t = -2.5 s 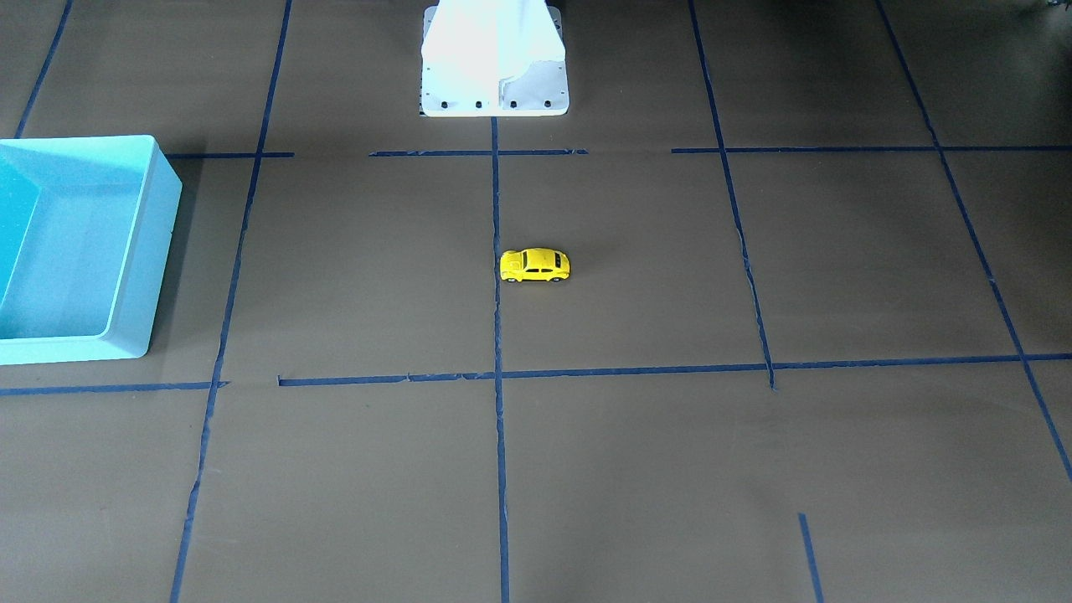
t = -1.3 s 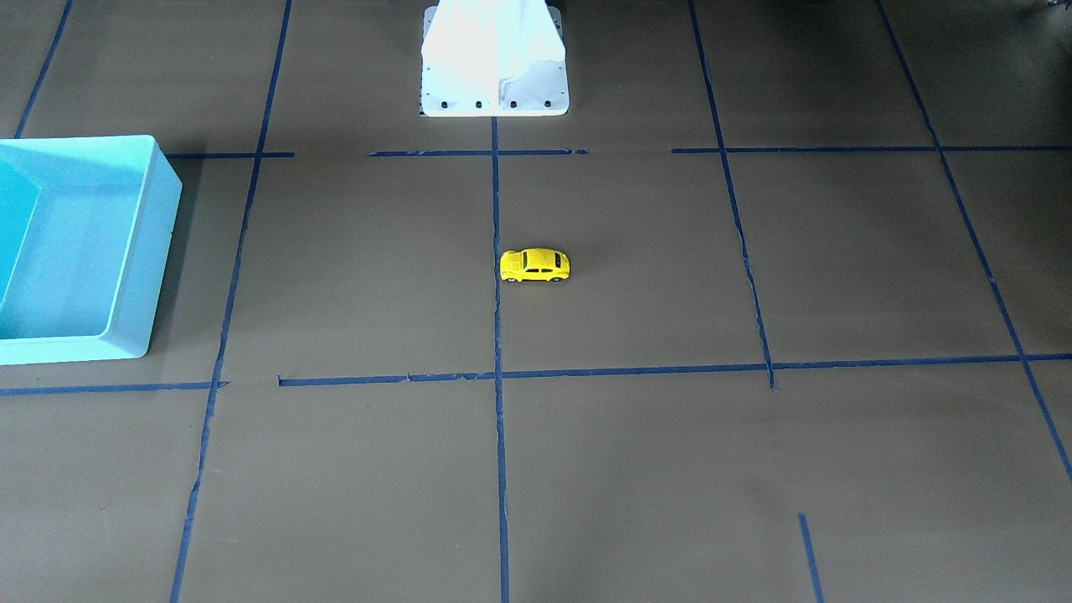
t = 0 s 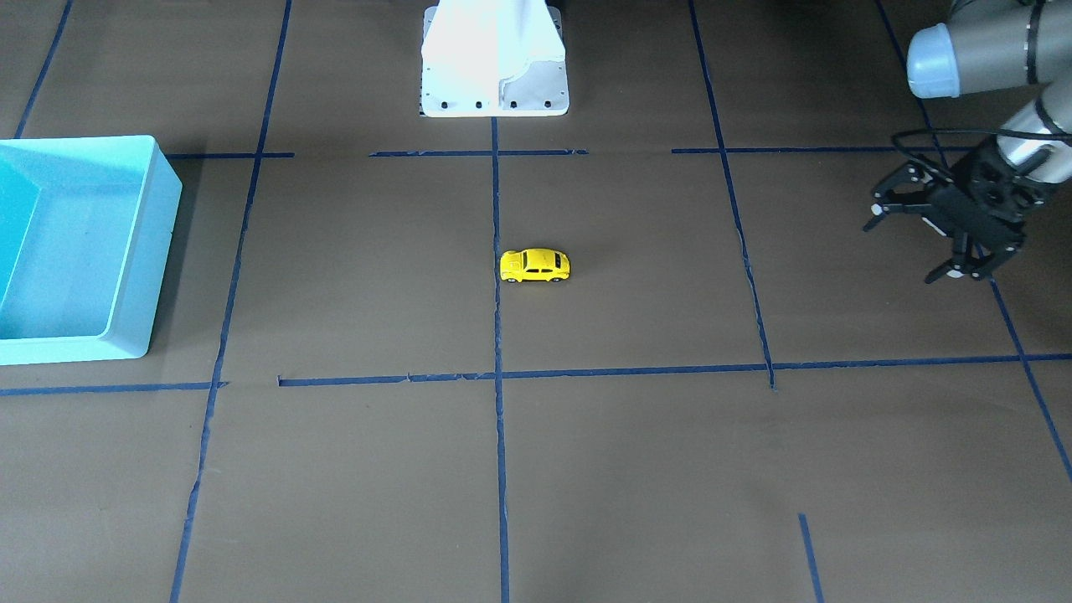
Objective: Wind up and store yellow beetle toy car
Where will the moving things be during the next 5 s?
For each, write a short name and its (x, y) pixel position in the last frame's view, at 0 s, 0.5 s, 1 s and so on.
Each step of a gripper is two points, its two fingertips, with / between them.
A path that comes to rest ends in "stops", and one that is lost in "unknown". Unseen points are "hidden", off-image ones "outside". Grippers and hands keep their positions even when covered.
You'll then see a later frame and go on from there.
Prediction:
yellow beetle toy car: (534, 265) (534, 265) (534, 265) (534, 265) (534, 265) (534, 265) (534, 265) (534, 265) (534, 265) (525, 264) (510, 263)
robot's left gripper: (927, 277)/(869, 230) (739, 262)/(703, 207) (615, 238)/(593, 185) (567, 244)/(553, 192) (543, 279)/(536, 228) (521, 293)/(515, 243) (524, 284)/(519, 234) (535, 285)/(530, 238) (531, 279)/(528, 243) (527, 275)/(525, 245) (520, 275)/(519, 252)

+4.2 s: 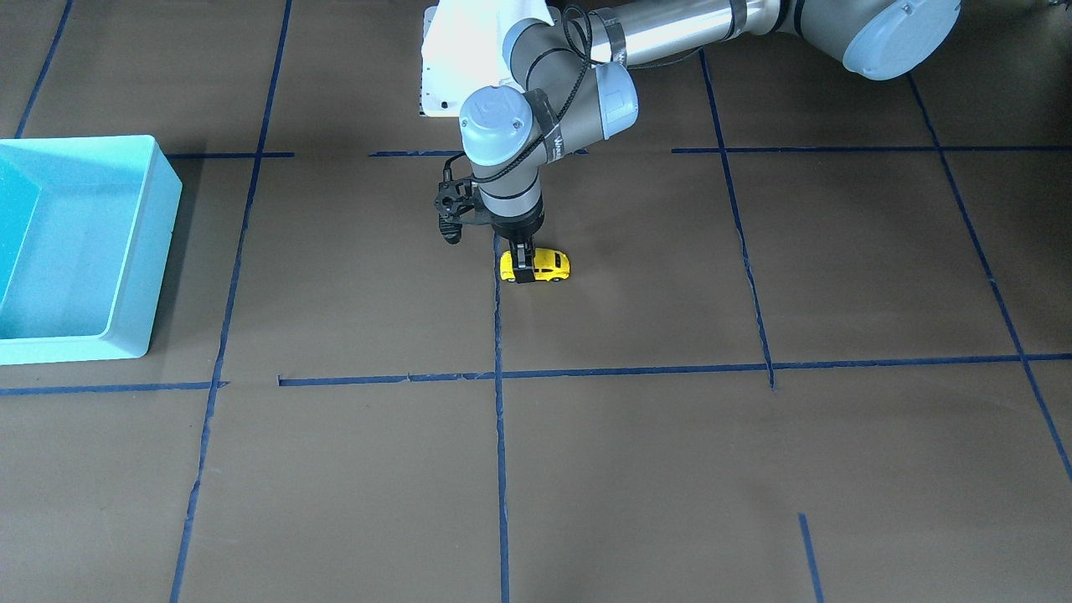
yellow beetle toy car: (534, 265) (520, 264) (506, 263) (496, 262) (490, 260) (499, 261) (517, 262) (530, 262) (533, 260) (535, 259) (443, 260)
robot's left gripper: (529, 278)/(526, 242) (528, 273)/(526, 251) (507, 275)/(507, 252) (477, 268)/(478, 245) (476, 268)/(479, 245) (491, 273)/(493, 250) (506, 274)/(507, 251) (531, 274)/(531, 251) (553, 271)/(553, 249) (577, 270)/(576, 239) (618, 263)/(614, 218)

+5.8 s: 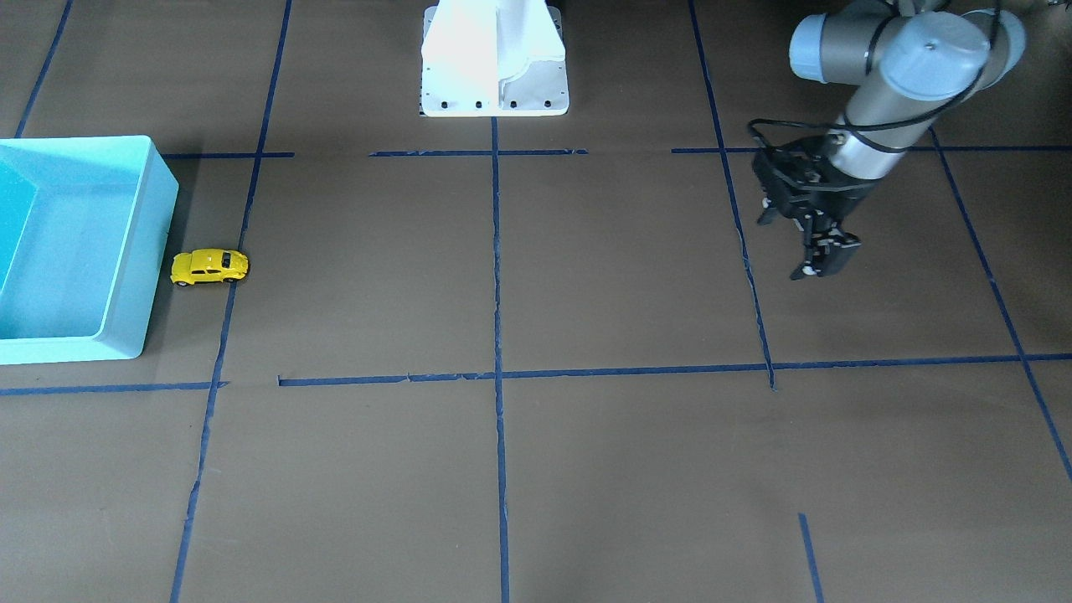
robot's left gripper: (794, 276)/(764, 226) (1056, 272)/(984, 234) outside outside stops
robot's right gripper: outside outside outside outside outside outside (67, 197)/outside (89, 171)/(33, 226) (141, 166)/(94, 222) (195, 178)/(155, 230) (187, 188)/(158, 237)

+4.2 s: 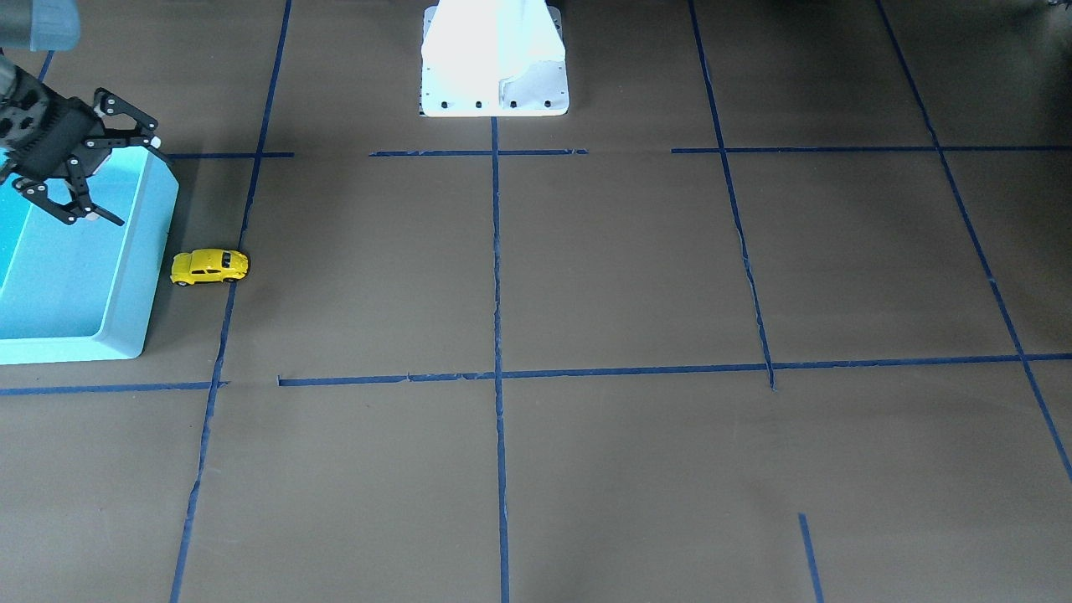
yellow beetle toy car: (209, 266) (209, 266) (209, 266) (209, 266) (209, 266) (209, 266) (210, 266) (211, 264) (213, 263) (209, 263) (147, 238)
robot's right gripper: (169, 166)/(123, 222) (190, 184)/(154, 235) (192, 188)/(168, 236) (199, 193)/(186, 244) (200, 215)/(189, 267) (205, 231)/(195, 282) (212, 232)/(204, 282) (213, 239)/(207, 288) (215, 257)/(212, 284) (213, 256)/(208, 283) (181, 226)/(175, 255)

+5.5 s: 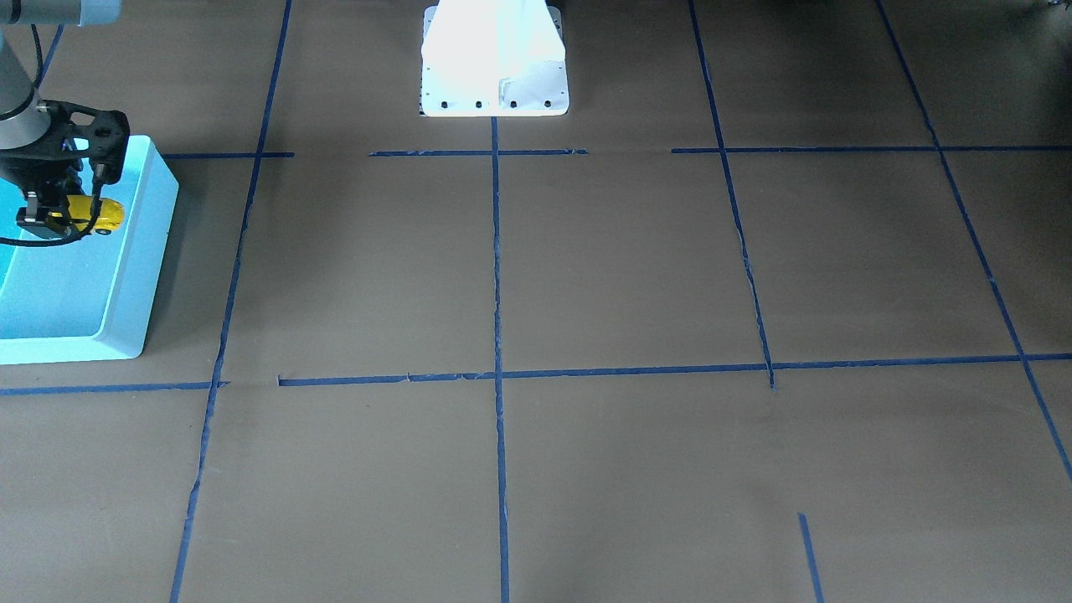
yellow beetle toy car: (85, 213) (61, 226) (49, 237) (62, 246) (70, 251) stops
robot's right gripper: (85, 209)/(79, 239) (44, 216)/(36, 245) (48, 233)/(39, 261) (60, 232)/(49, 265) (77, 215)/(62, 268) (28, 234)/outside outside outside outside outside outside

